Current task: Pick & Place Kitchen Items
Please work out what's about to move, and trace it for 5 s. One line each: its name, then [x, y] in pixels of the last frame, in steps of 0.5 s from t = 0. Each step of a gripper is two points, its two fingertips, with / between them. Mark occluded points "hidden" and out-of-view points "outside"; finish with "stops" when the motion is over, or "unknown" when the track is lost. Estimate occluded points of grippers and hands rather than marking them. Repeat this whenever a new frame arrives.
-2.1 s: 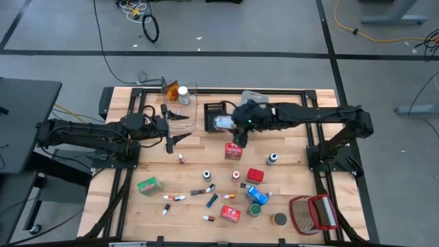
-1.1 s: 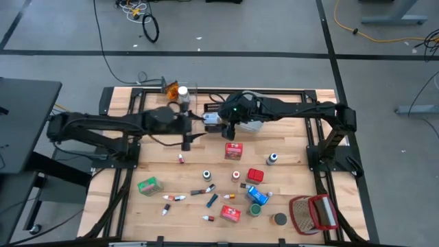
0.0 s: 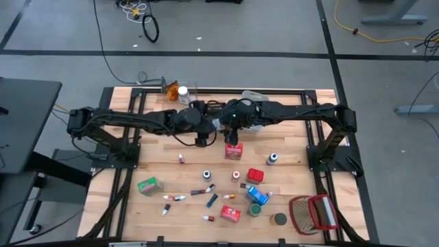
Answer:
jar with wooden lid: [215, 122] [213, 122] [212, 121] [212, 119] [213, 117] [197, 97] [186, 92] [180, 99] [174, 103] stops
robot's left gripper: [215, 115]/[216, 128] [215, 120]/[215, 136] [213, 115]/[214, 131] [213, 116]/[214, 129] [210, 111]/[213, 124] [193, 89]/[200, 101] [186, 89]/[193, 99] [179, 100]/[188, 107] [170, 103]/[180, 109] [169, 100]/[179, 106] [170, 93]/[180, 100]
robot's right gripper: [221, 131]/[223, 119] [219, 131]/[222, 118] [212, 130]/[214, 117] [211, 130]/[214, 116] [214, 120]/[217, 106] [220, 111]/[225, 96] [222, 114]/[226, 100] [218, 118]/[222, 103] stops

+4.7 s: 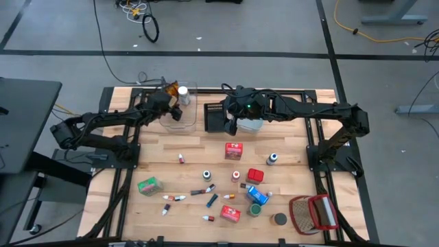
robot's left gripper: [169, 99]/[179, 104] [169, 92]/[179, 99] [169, 91]/[178, 99] [168, 93]/[178, 102] [170, 80]/[181, 91] [167, 86]/[175, 100] [166, 86]/[175, 100] [167, 90]/[175, 103] stops
robot's right gripper: [216, 117]/[220, 103] [216, 117]/[220, 102] [216, 117]/[220, 102] [216, 117]/[220, 102] [217, 110]/[223, 96] [208, 126]/[208, 110] [219, 159]/[218, 147] [251, 163]/[254, 152] [254, 171]/[257, 159] [252, 180]/[255, 167] [253, 181]/[254, 168]

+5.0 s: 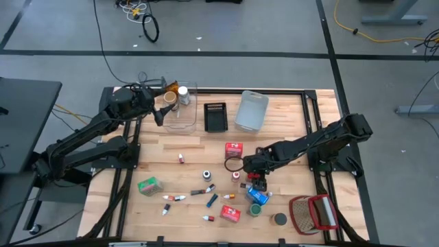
container with red lid: [254, 176] [252, 175] [233, 152] [210, 124] [191, 106] [188, 103] [190, 104] [192, 108] stops
robot's left gripper: [167, 92]/[175, 105] [167, 92]/[175, 105] [167, 92]/[175, 105] [167, 91]/[175, 104] [167, 91]/[175, 104] [167, 89]/[175, 102] [167, 89]/[175, 102] [167, 89]/[175, 102] [167, 89]/[175, 102] [168, 90]/[175, 103] [177, 96]/[184, 109]
robot's right gripper: [253, 181]/[254, 168] [250, 180]/[252, 171] [246, 169]/[247, 158] [214, 128]/[215, 116] [193, 110]/[194, 99] [187, 108]/[187, 97] [189, 109]/[192, 99] [192, 113]/[195, 104] [192, 113]/[194, 103] [191, 115]/[193, 105] [191, 116]/[192, 106]

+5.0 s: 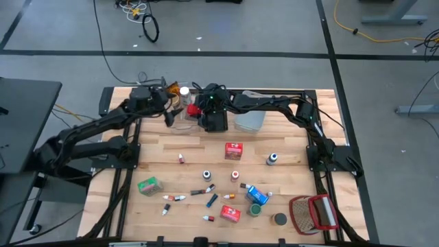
robot's left gripper: [177, 96]/[184, 109] [178, 91]/[185, 104] [178, 92]/[185, 105] [175, 94]/[181, 108] [183, 103]/[186, 118] [184, 106]/[186, 117] [182, 105]/[185, 113] [187, 105]/[191, 111] [188, 101]/[193, 107] [185, 103]/[192, 111] [184, 102]/[190, 108]
robot's right gripper: [191, 116]/[192, 106] [191, 109]/[193, 100] [188, 110]/[190, 101] [187, 108]/[188, 99] [186, 117]/[185, 107] [184, 117]/[182, 106] [184, 108]/[184, 94] [191, 104]/[192, 90] [195, 110]/[195, 96] stops

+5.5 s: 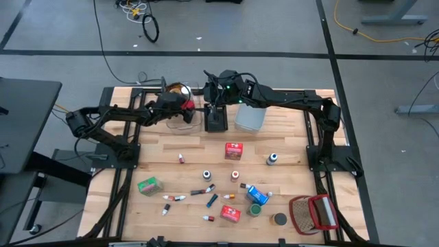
robot's left gripper: [187, 102]/[195, 109] [174, 101]/[181, 108] [180, 114]/[180, 115] [187, 109]/[188, 109] [189, 109]/[189, 109] [188, 113]/[188, 113] [188, 116]/[188, 116] [194, 107]/[194, 107] [195, 108]/[195, 109] [189, 106]/[189, 107] [183, 110]/[183, 111]
robot's right gripper: [194, 109]/[194, 95] [195, 110]/[195, 96] [195, 110]/[195, 97] [195, 110]/[195, 97] [195, 110]/[196, 97] [197, 116]/[197, 103] [197, 119]/[197, 106] [197, 119]/[197, 106] [197, 136]/[196, 123] [202, 160]/[202, 148] [218, 181]/[217, 168]

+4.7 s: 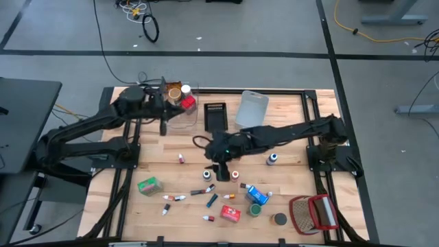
robot's left gripper: [185, 110]/[185, 111] [182, 105]/[183, 107] [181, 99]/[183, 104] [180, 102]/[183, 107] [180, 103]/[182, 108] [180, 103]/[182, 108] [180, 103]/[182, 108] [180, 103]/[182, 108] [180, 103]/[182, 108] [181, 105]/[183, 110] [180, 108]/[182, 112]
robot's right gripper: [206, 169]/[206, 157] [230, 196]/[229, 183] [225, 202]/[222, 188] [232, 214]/[228, 197] [255, 220]/[246, 207] [256, 220]/[247, 208] [258, 215]/[248, 206] [259, 207]/[250, 198] [257, 210]/[249, 202] [246, 212]/[243, 199] [239, 215]/[240, 202]

